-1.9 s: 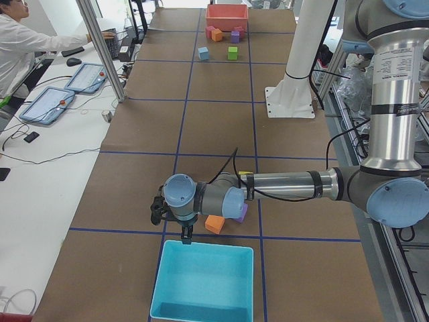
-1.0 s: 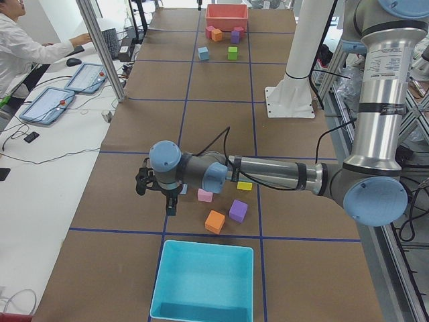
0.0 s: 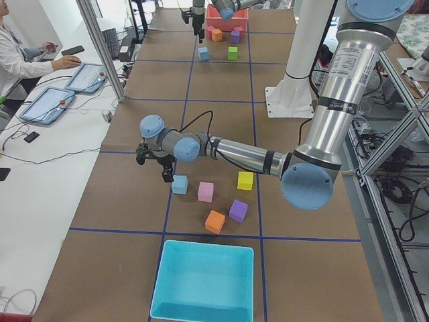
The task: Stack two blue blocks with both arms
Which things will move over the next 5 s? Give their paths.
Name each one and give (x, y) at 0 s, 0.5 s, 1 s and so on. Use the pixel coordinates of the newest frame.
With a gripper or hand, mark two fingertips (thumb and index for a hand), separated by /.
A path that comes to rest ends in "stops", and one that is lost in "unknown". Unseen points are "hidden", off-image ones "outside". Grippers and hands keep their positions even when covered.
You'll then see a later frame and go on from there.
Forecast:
hand on the left: (51, 47)/(56, 48) (51, 47)/(56, 48) (51, 47)/(57, 48) (51, 47)/(57, 48) (51, 47)/(57, 48) (50, 46)/(56, 47) (50, 45)/(55, 46) (50, 46)/(55, 47) (48, 46)/(53, 47) (43, 46)/(49, 45) (40, 45)/(46, 43)
hand on the right: (74, 58)/(81, 61) (74, 58)/(81, 61) (74, 58)/(81, 61) (74, 58)/(81, 61) (73, 57)/(81, 61) (73, 57)/(80, 60) (72, 56)/(78, 59) (70, 56)/(77, 58) (59, 59)/(65, 62) (28, 70)/(34, 73) outside
robot's left gripper: (171, 180)/(173, 163) (173, 184)/(175, 167) (173, 187)/(176, 170) (173, 188)/(176, 171) (173, 187)/(176, 170) (173, 187)/(177, 170) (173, 187)/(177, 170) (174, 187)/(177, 171) (172, 191)/(176, 174) (176, 193)/(179, 177) (179, 191)/(181, 174)
robot's right gripper: (200, 43)/(195, 35) (202, 50)/(198, 42) (204, 51)/(200, 43) (205, 51)/(201, 43) (204, 52)/(200, 45) (204, 53)/(201, 45) (204, 54)/(201, 46) (204, 55)/(201, 49) (201, 56)/(199, 52) (197, 56)/(195, 52) (195, 57)/(194, 53)

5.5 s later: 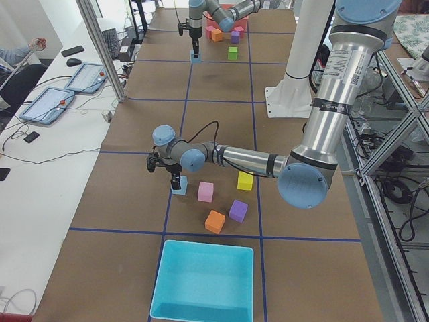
light blue block: (179, 185) (179, 185) (178, 181) (177, 169) (175, 157) (173, 145) (170, 135) (169, 123) (178, 105) (186, 91) (193, 89)
light blue block: (195, 56) (195, 64) (196, 73) (197, 82) (199, 92) hidden hidden hidden hidden (201, 99) (201, 99)
robot's left gripper: (179, 188)/(180, 172) (179, 191)/(180, 174) (180, 191)/(181, 176) (181, 187)/(182, 176) (178, 168)/(179, 157) (173, 145)/(173, 135) (172, 139)/(171, 129) (170, 125)/(170, 116) (178, 103)/(178, 95) (189, 95)/(189, 87) (197, 93)/(197, 85)
robot's right gripper: (195, 58)/(194, 54) (196, 62)/(196, 58) (194, 76)/(194, 71) (194, 86)/(195, 81) (197, 94)/(197, 89) (201, 99)/(201, 93) (201, 100)/(201, 91) (195, 90)/(196, 81) (182, 61)/(183, 53) (178, 48)/(180, 40) (179, 46)/(180, 38)

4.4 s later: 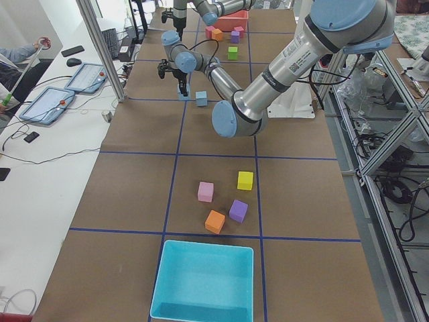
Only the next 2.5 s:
light blue block: (184, 92) (191, 90) (196, 89) stops
robot's left gripper: (185, 96)/(185, 89) (196, 93)/(196, 85) (199, 93)/(198, 85) (201, 93)/(200, 85) (203, 94)/(202, 85) (196, 88)/(195, 76)

